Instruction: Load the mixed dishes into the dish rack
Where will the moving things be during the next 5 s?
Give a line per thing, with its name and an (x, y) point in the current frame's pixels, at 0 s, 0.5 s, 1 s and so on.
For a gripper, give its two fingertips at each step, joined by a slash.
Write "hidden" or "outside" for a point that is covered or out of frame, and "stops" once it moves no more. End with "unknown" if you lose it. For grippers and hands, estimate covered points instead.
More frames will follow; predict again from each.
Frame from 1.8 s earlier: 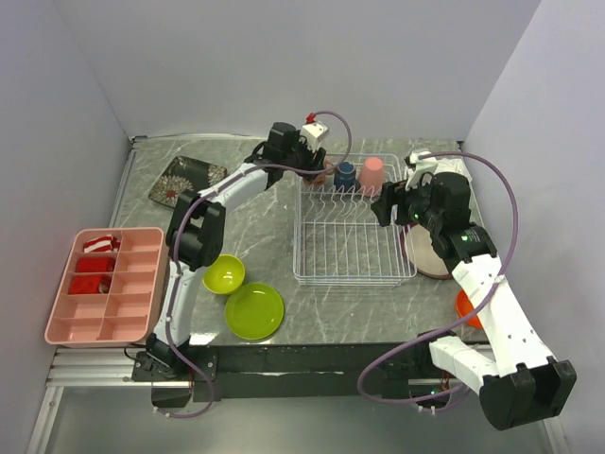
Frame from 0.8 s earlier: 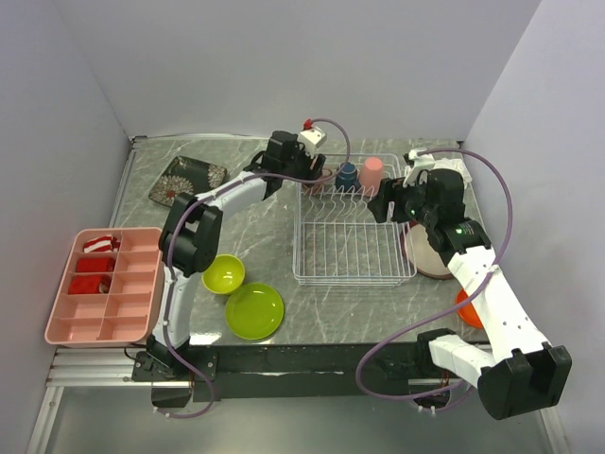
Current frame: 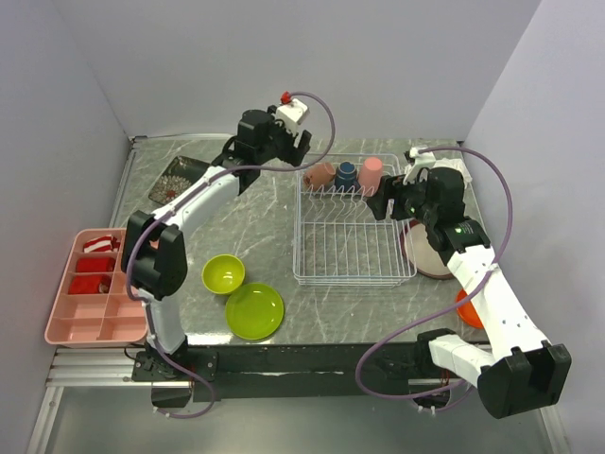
robot's left gripper: (290, 133)/(310, 148) (322, 157)/(322, 157) (333, 155)/(333, 155) (334, 166)/(334, 166) (321, 167)/(321, 167) (314, 169)/(315, 170) (303, 140)/(319, 153) (223, 203)/(241, 216) (168, 190)/(196, 195) (137, 176)/(172, 175) (117, 175)/(156, 173)
robot's right gripper: (368, 200)/(393, 195) (371, 199)/(395, 195) (374, 204)/(398, 200) (377, 206)/(401, 203) (377, 205)/(401, 202) (376, 207)/(400, 205) (377, 207)/(402, 204) (376, 213)/(402, 206) (307, 225)/(318, 199) (246, 267)/(248, 240) (225, 306)/(224, 282)

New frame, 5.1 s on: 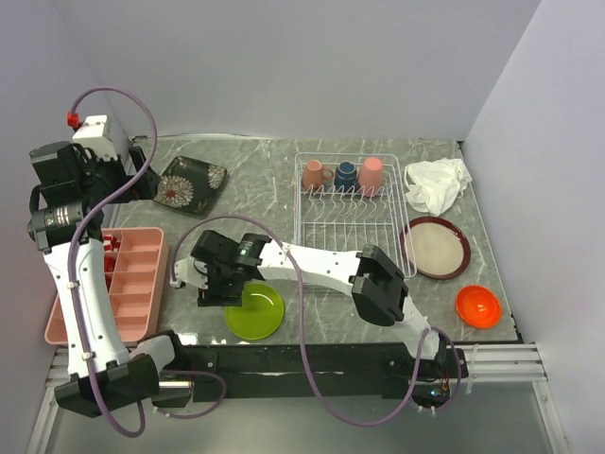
lime green bowl: hidden hidden hidden hidden (327, 216) (320, 239) (321, 238) (326, 237) (340, 238) (359, 243) (359, 243)
robot's left gripper: (120, 179)/(158, 176) (131, 186)/(167, 184) (133, 189)/(169, 186) (151, 149)/(186, 153) (243, 160)/(270, 174) (254, 153)/(281, 164) (253, 148)/(280, 159) (252, 147)/(280, 159) (253, 147)/(281, 159) (253, 146)/(281, 158) (259, 137)/(287, 149)
robot's right gripper: (226, 305)/(225, 282) (218, 301)/(217, 287) (216, 294)/(216, 294) (231, 254)/(231, 254) (326, 213)/(326, 213) (327, 229)/(327, 229) (328, 228)/(328, 228) (334, 225)/(334, 225) (352, 220)/(359, 223) (400, 234)/(413, 230) (444, 300)/(458, 298)

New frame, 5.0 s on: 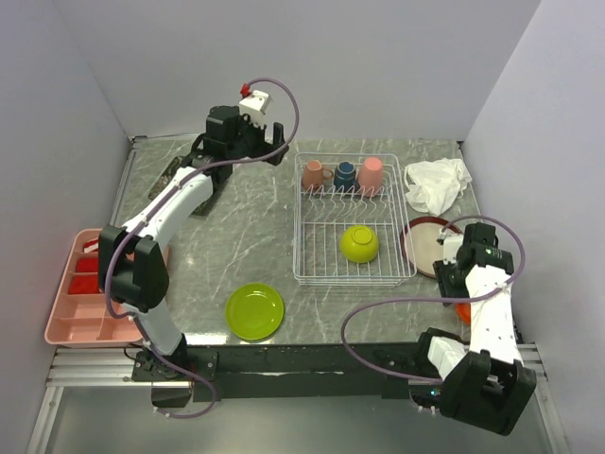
orange bowl: (477, 306) (477, 306) (479, 303) (453, 212) (357, 199) (306, 210) (307, 234) (306, 239) (314, 245) (318, 246) (327, 249)
robot's left gripper: (261, 136)/(288, 147) (271, 128)/(298, 141) (277, 132)/(304, 146) (263, 130)/(291, 143) (216, 130)/(248, 140) (208, 139)/(241, 151) (198, 139)/(231, 151) (198, 141)/(231, 153) (199, 143)/(232, 155) (204, 146)/(236, 157) (210, 147)/(241, 158)
robot's right gripper: (445, 304)/(458, 302) (455, 306)/(463, 305) (458, 303)/(458, 303) (440, 213)/(440, 213) (355, 197)/(355, 197) (314, 205)/(314, 205) (315, 226)/(315, 226) (316, 232)/(316, 232) (323, 238)/(323, 238) (328, 239)/(330, 242) (344, 245)/(351, 247)

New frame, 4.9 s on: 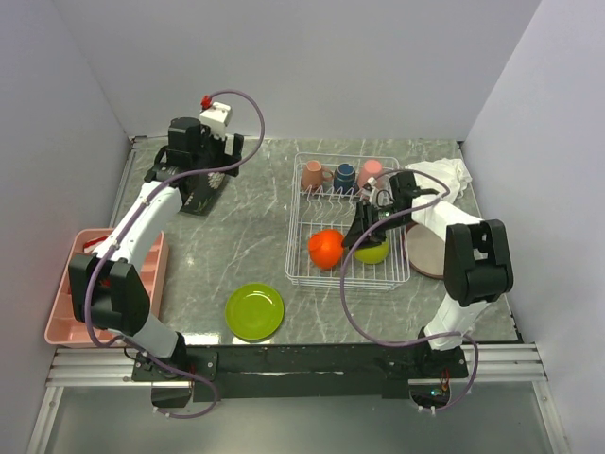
lime green plate: (254, 311) (254, 311) (254, 311) (254, 311) (254, 311) (254, 311) (254, 311) (251, 307) (248, 299) (248, 278) (246, 274)
robot's left gripper: (210, 147)/(241, 158) (216, 148)/(246, 157) (238, 144)/(268, 157) (233, 202)/(254, 222) (228, 257)/(235, 276) (237, 271)/(242, 287) (243, 275)/(247, 289) (245, 279)/(248, 285) (247, 281)/(247, 281) (242, 244)/(242, 244) (234, 235)/(234, 235)
robot's right gripper: (342, 245)/(349, 248) (351, 225)/(360, 226) (368, 171)/(391, 172) (406, 198)/(439, 194) (406, 210)/(437, 210) (409, 209)/(438, 212) (411, 209)/(440, 212) (411, 209)/(440, 213) (411, 203)/(438, 209) (411, 197)/(439, 202) (409, 195)/(436, 201)

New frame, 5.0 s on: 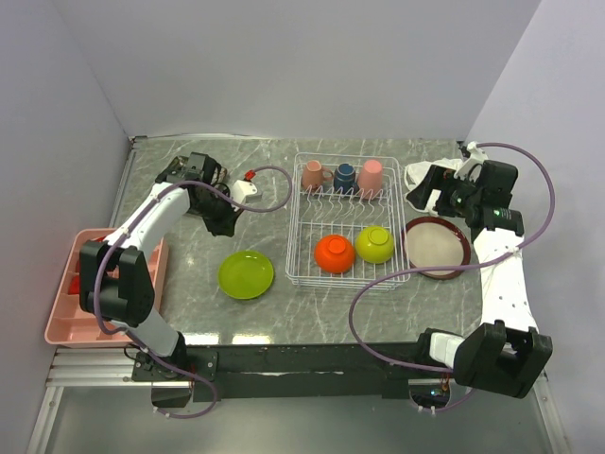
lime green plate: (246, 274) (246, 276) (246, 276) (246, 276) (244, 275) (246, 275) (241, 251) (251, 220) (268, 206) (275, 203) (279, 202)
robot's left gripper: (234, 235)/(234, 235) (225, 223)/(235, 237) (226, 228)/(237, 241) (228, 243)/(236, 255) (233, 253)/(236, 257) (238, 257)/(238, 257) (233, 227)/(233, 227) (232, 189)/(232, 189) (254, 182)/(254, 182) (261, 179)/(261, 179) (261, 174)/(264, 181)
robot's right gripper: (409, 195)/(436, 201) (409, 195)/(436, 201) (409, 200)/(435, 205) (408, 201)/(435, 207) (408, 201)/(434, 207) (407, 201)/(434, 207) (399, 200)/(425, 203) (341, 200)/(358, 191) (304, 198)/(313, 187) (296, 197)/(303, 191) (300, 192)/(300, 192)

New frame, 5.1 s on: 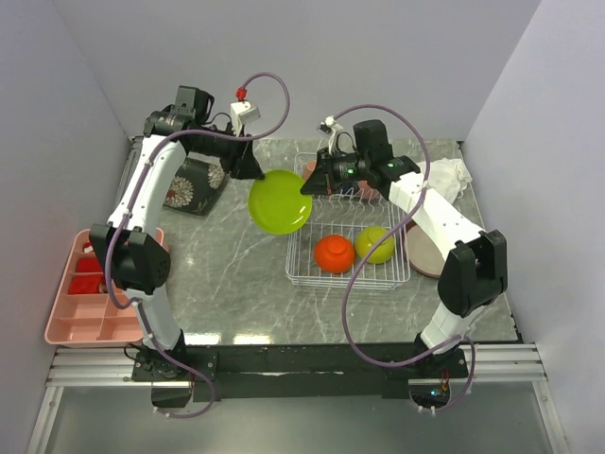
lime green plate: (280, 201) (313, 182) (353, 175) (368, 175) (371, 179) (371, 186) (370, 192) (364, 199) stops
black floral square plate: (188, 185) (188, 185) (188, 185) (188, 185) (188, 185) (188, 185) (188, 185) (188, 185) (188, 185) (190, 187) (202, 198)
robot's left gripper: (259, 167)/(265, 176) (238, 165)/(250, 173) (267, 210)/(267, 210) (287, 228)/(287, 228) (298, 244)/(298, 244) (287, 242)/(295, 250) (269, 234)/(278, 242) (254, 225)/(268, 235) (201, 176)/(222, 183) (206, 192)/(206, 193) (210, 205)/(210, 205)
robot's right gripper: (301, 191)/(301, 191) (342, 167)/(342, 167) (381, 165)/(381, 165) (388, 174)/(388, 174) (394, 176)/(394, 176) (393, 178)/(393, 178) (387, 188)/(387, 188) (373, 194)/(387, 192) (360, 187)/(391, 185) (359, 177)/(394, 172) (356, 184)/(390, 178)

